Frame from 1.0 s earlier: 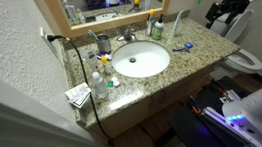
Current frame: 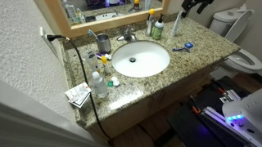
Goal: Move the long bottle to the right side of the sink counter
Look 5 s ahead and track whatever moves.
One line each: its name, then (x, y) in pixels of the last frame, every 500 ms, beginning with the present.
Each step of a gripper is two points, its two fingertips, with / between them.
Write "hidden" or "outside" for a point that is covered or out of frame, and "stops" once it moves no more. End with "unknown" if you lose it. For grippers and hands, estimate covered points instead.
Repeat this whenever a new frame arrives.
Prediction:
black robot gripper: (183, 17)/(199, 13) (177, 11)/(192, 8) outside outside outside (160, 11)/(173, 7) (152, 9)/(165, 7) (148, 11)/(160, 9) (147, 14)/(159, 13) (146, 16)/(158, 15) (147, 19)/(156, 16)

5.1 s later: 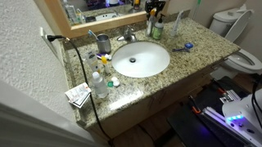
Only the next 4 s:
tall silver bottle with orange cap: (150, 23) (150, 20) (151, 18) hidden hidden hidden hidden (194, 38) (194, 38)
blue razor: (181, 50) (181, 50) (181, 50) (181, 50) (181, 50) (181, 50) (181, 50) (178, 55) (167, 68)
small blue case: (189, 45) (189, 45) (189, 45) (189, 45) (189, 45) (188, 46) (188, 47) (185, 49) (177, 56)
black robot gripper: (148, 20)/(156, 17) (148, 16)/(156, 13) (149, 14)/(156, 11) outside outside outside outside (201, 18)/(211, 19) (195, 18)/(206, 22)

